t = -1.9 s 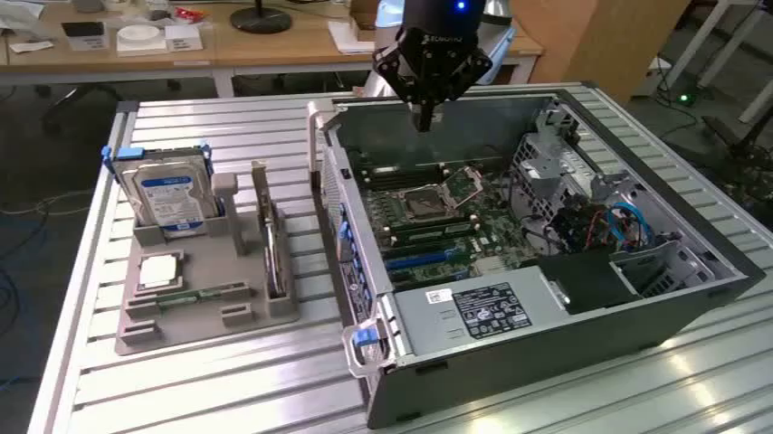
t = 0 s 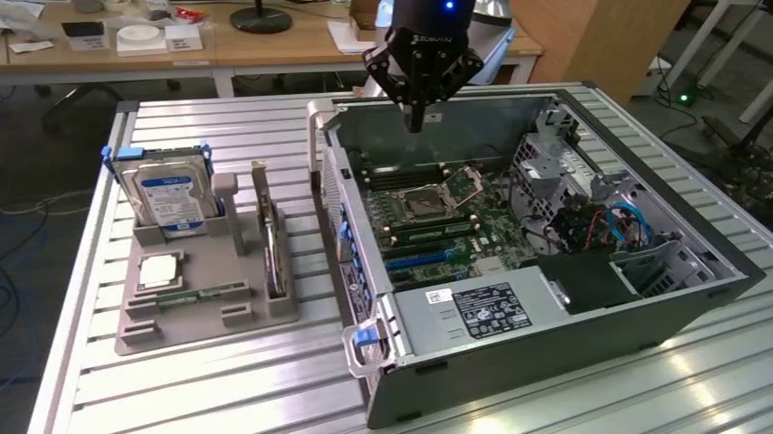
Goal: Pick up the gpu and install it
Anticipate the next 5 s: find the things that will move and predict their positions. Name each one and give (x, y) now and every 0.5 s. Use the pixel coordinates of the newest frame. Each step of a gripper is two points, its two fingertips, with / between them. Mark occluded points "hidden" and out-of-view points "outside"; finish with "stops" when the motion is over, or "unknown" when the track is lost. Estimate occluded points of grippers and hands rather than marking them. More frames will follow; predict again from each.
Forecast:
gripper: (412, 127)/(412, 127) (406, 128)/(406, 128) (400, 128)/(400, 128) (394, 129)/(393, 129) (387, 129)/(386, 129) (379, 130)/(379, 130) (370, 131)/(370, 131) (361, 131)/(361, 131) (353, 132)/(353, 132) (346, 133)/(346, 133) (338, 133)/(337, 133)

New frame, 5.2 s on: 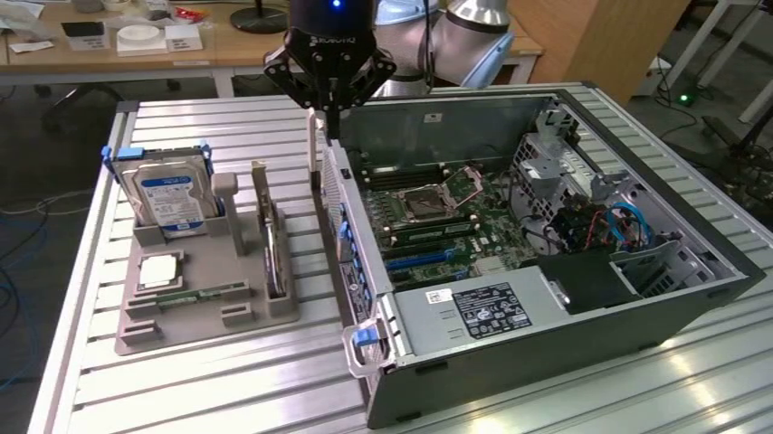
gripper: (334, 134)/(333, 134) (322, 135)/(322, 135) (309, 136)/(309, 136) (297, 137)/(296, 137) (284, 138)/(283, 138) (271, 139)/(271, 139) (260, 140)/(259, 140) (246, 141)/(246, 141) (239, 142)/(238, 142) stops

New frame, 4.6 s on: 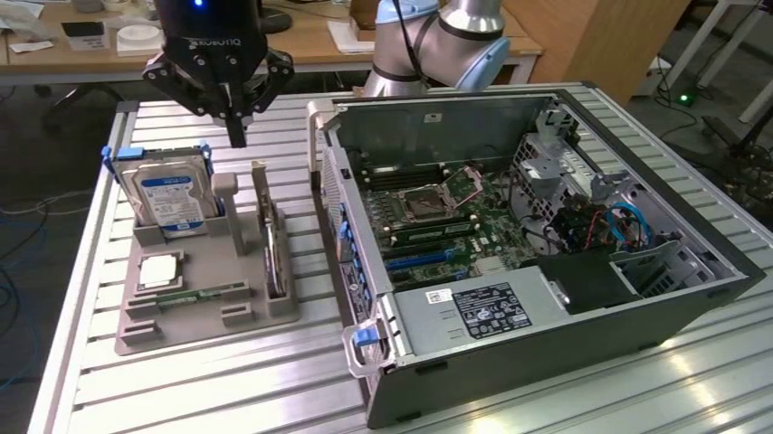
gripper: (239, 142)/(238, 142) (239, 142)/(238, 142) (245, 142)/(232, 142) (254, 141)/(223, 142) (262, 138)/(213, 141) (265, 139)/(210, 142) (264, 145)/(209, 149) (265, 153)/(211, 157) (266, 159)/(213, 163) (267, 166)/(214, 170) (267, 171)/(215, 176)

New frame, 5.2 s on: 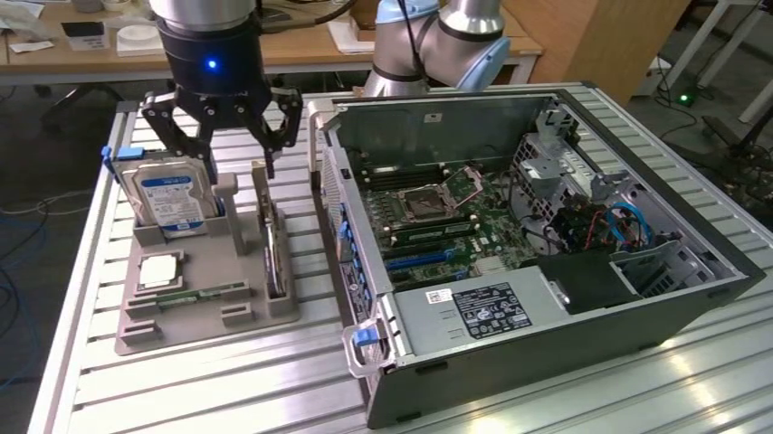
gripper: (268, 174)/(216, 178) (269, 180)/(218, 185) (269, 186)/(219, 190) (270, 191)/(220, 196) (271, 199)/(221, 204) (272, 204)/(224, 209) (274, 209)/(226, 214) (275, 214)/(228, 220) (277, 219)/(231, 224) (281, 223)/(235, 228) (282, 228)/(237, 233)

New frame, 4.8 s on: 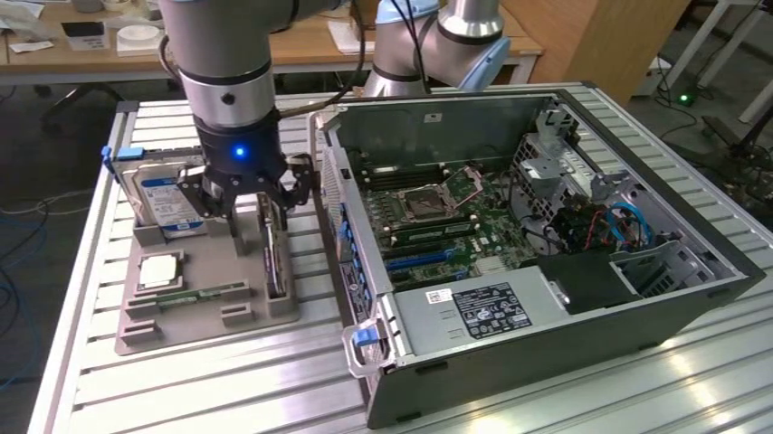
gripper: (281, 226)/(236, 231) (283, 230)/(238, 236) (284, 235)/(240, 240) (285, 239)/(241, 244) (286, 244)/(243, 248) (288, 247)/(246, 250) (288, 252)/(247, 255) (288, 253)/(247, 256) (289, 253)/(247, 256) (283, 255)/(253, 257) (284, 255)/(254, 258)

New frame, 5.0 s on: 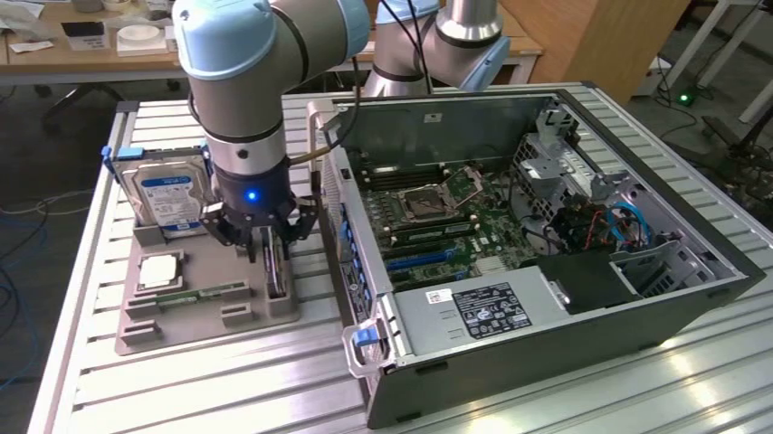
graphics card: (269, 234) (269, 234) (269, 234) (268, 234) (267, 234) (266, 234) (266, 234) (265, 232) (263, 227) (262, 220) (260, 211)
gripper: (284, 255)/(254, 258) (285, 255)/(254, 258) (282, 256)/(257, 258) (280, 256)/(260, 258) (278, 257)/(263, 258) (278, 257)/(263, 258) (278, 257)/(263, 258) (278, 257)/(263, 257) (276, 250)/(262, 251) (275, 243)/(260, 244) (274, 234)/(259, 235)

